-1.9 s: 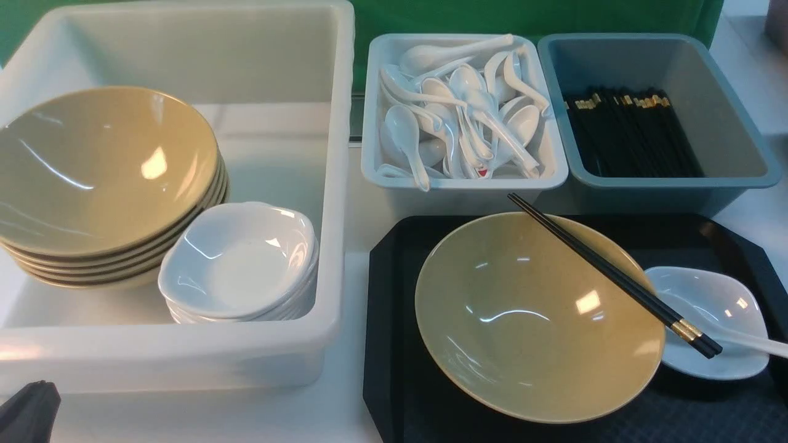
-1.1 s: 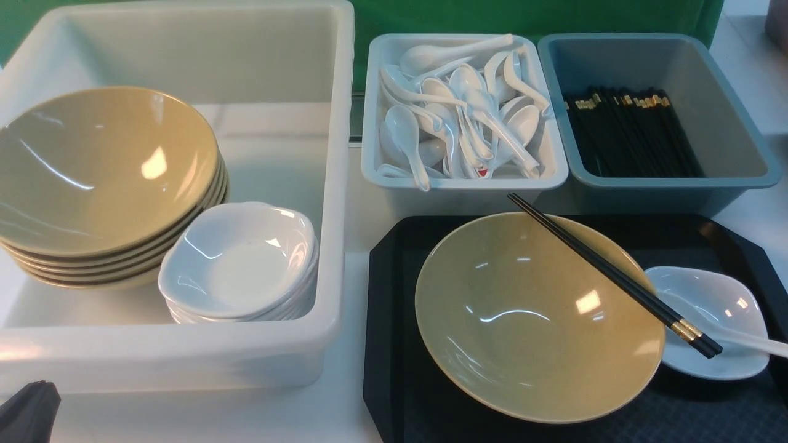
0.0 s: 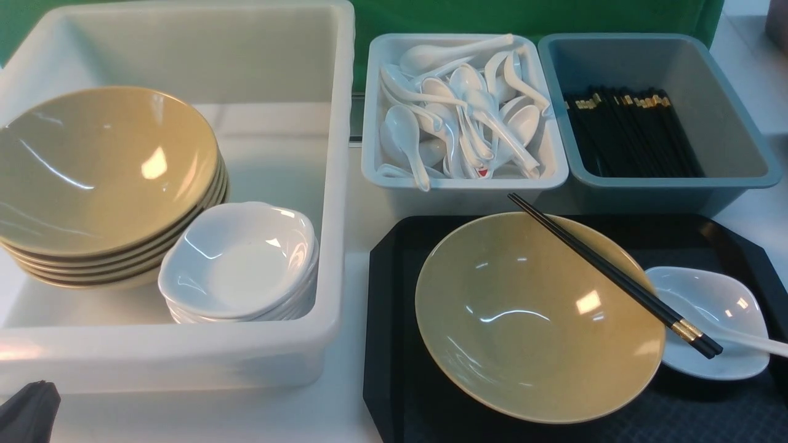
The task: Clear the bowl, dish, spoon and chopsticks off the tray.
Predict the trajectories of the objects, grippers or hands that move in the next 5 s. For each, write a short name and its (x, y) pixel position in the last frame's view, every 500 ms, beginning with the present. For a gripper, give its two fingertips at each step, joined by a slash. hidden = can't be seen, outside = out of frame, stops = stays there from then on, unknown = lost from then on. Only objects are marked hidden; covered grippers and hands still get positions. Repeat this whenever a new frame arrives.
black chopstick with gold band: (616, 273) (616, 273) (616, 273) (616, 273) (616, 273) (616, 273) (616, 273) (612, 281) (614, 224) (647, 87) (663, 75)
black chopstick with gold band: (611, 277) (611, 277) (611, 277) (611, 277) (611, 277) (611, 277) (611, 277) (614, 289) (606, 304) (598, 309) (598, 309)
robot's left gripper: (48, 398)/(49, 398) (48, 398)/(49, 398) (98, 379)/(98, 379) (101, 364)/(101, 364) (43, 321)/(44, 321) (172, 318)/(172, 318) (288, 314)/(289, 315) (282, 312)/(282, 313) (278, 322)/(279, 323) (286, 308)/(286, 309) (318, 312)/(319, 312)
robot's right gripper: outside outside outside outside outside (735, 240)/(741, 235) (592, 256)/(624, 223) (563, 288)/(588, 260) (583, 246)/(588, 240) outside (624, 53)/(649, 52)

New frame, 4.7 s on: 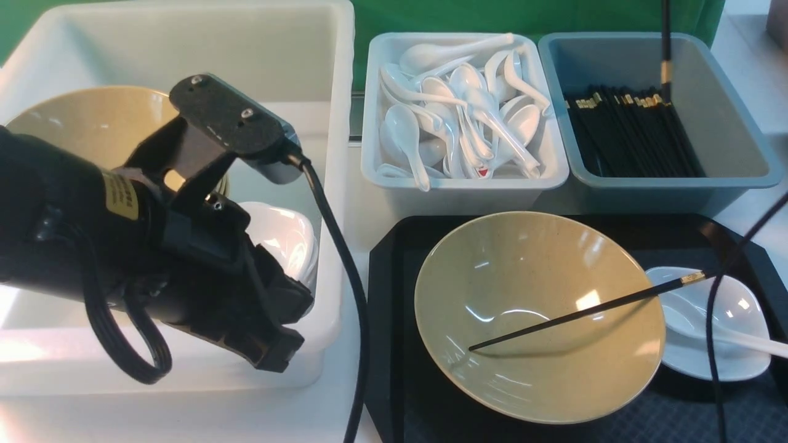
black chopstick with gold band: (666, 22) (661, 111) (659, 140) hidden hidden (659, 140) stops
black chopstick with gold band: (598, 309) (598, 309) (598, 309) (600, 310) (603, 266) (606, 180) (643, 59) (637, 99) (630, 139) stops
robot's left gripper: (299, 305)/(299, 305) (319, 312)/(320, 313) (316, 326)/(317, 327) (309, 357)/(309, 357) (309, 359)/(309, 360) (309, 360)/(309, 361) (331, 361)/(331, 361) (346, 295)/(347, 296) (412, 211)/(423, 220) (428, 239)/(462, 263) (453, 267)/(457, 269)
robot's right gripper: outside (636, 42)/(687, 31) (579, 142)/(613, 101) (572, 332)/(569, 288) (579, 327)/(578, 319) (576, 168)/(578, 162) (616, 20)/(624, 20) (647, 58)/(697, 49) (740, 149)/outside (756, 351)/outside (735, 327)/(780, 304)

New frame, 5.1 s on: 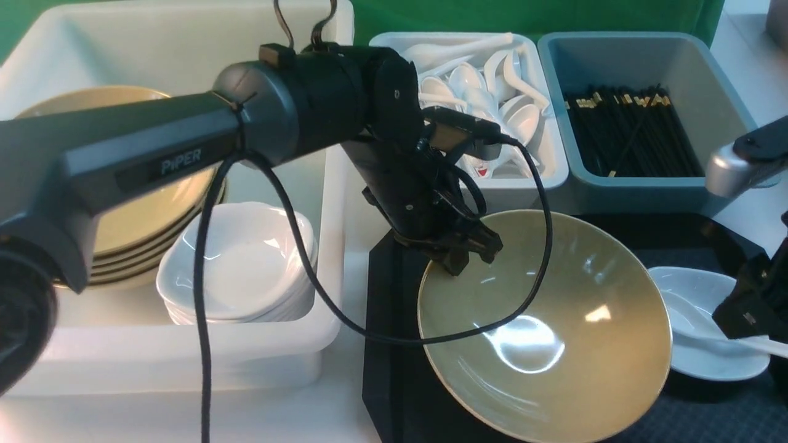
large tan bowl: (544, 327) (288, 187) (84, 91) (87, 158) stops
white soup spoon: (713, 326) (713, 326) (713, 326) (713, 326) (713, 326) (713, 326) (713, 326) (713, 326) (704, 263) (564, 118) (418, 87)
robot's left gripper: (456, 261)/(459, 262) (226, 56)/(228, 56) outside outside outside (246, 140)/(304, 146) (434, 303)/(476, 346) (442, 326)/(478, 374) (409, 338)/(440, 388) (266, 256)/(310, 293) (315, 244)/(363, 274)
robot's right gripper: (725, 323)/(762, 302) (553, 152)/(555, 148) (479, 217)/(480, 213) (484, 220)/(485, 215) (519, 185)/(521, 179) (662, 188)/(666, 184) (736, 298)/(748, 290) (691, 342)/(724, 312) (697, 312)/(717, 297) (495, 49)/(519, 38) (465, 52)/(511, 37)

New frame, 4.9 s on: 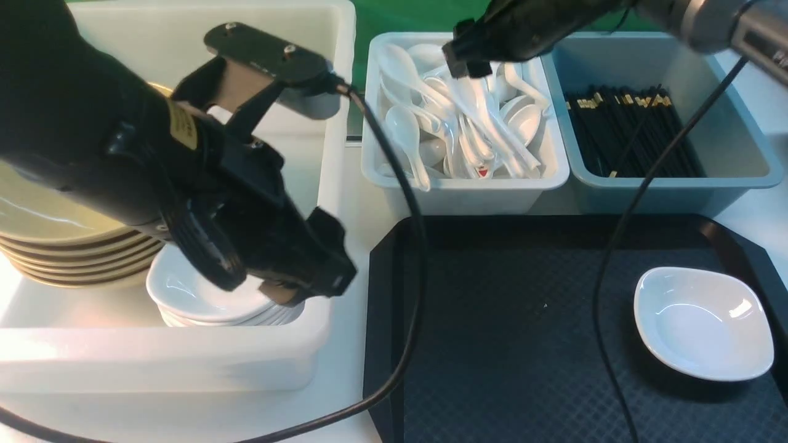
white soup spoon: (421, 86) (406, 91) stops
small white dish: (703, 322) (703, 322) (703, 322) (708, 343) (623, 266) (366, 159) (186, 211) (202, 231) (218, 250) (224, 258) (224, 258)
robot's left gripper: (292, 246)/(340, 278) (485, 241)/(528, 275) (618, 314)/(660, 344) (644, 323)/(674, 335) (634, 254)/(636, 255) (191, 132)/(192, 132) (146, 195)/(147, 195) (179, 227)/(194, 234) (116, 147)/(171, 164) outside (1, 348)/(2, 349)
robot's right gripper: (454, 66)/(494, 55) (608, 2)/outside outside outside outside (709, 212)/(712, 208) (668, 178)/(670, 175) (673, 199)/(675, 196) (673, 200)/(675, 197) (713, 181)/(716, 177) outside

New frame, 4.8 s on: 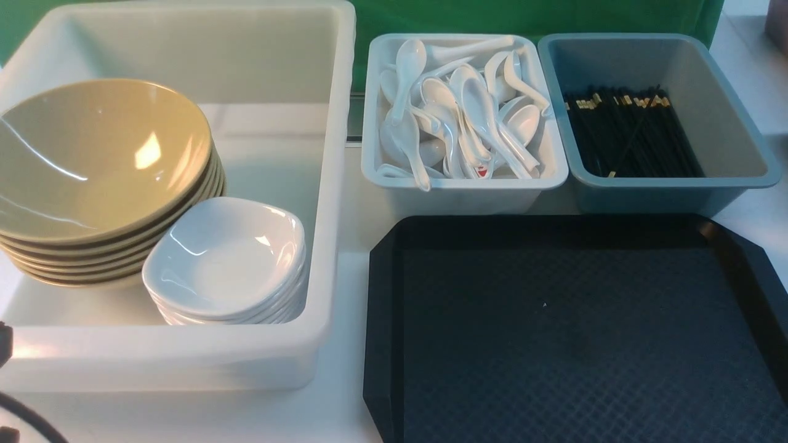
robot's left gripper: outside (13, 374)/(13, 374) (13, 375)/(14, 375) (13, 375)/(14, 375) (13, 375)/(14, 375) (13, 375)/(14, 375) (13, 375)/(14, 375) outside (39, 398)/(40, 398) stops

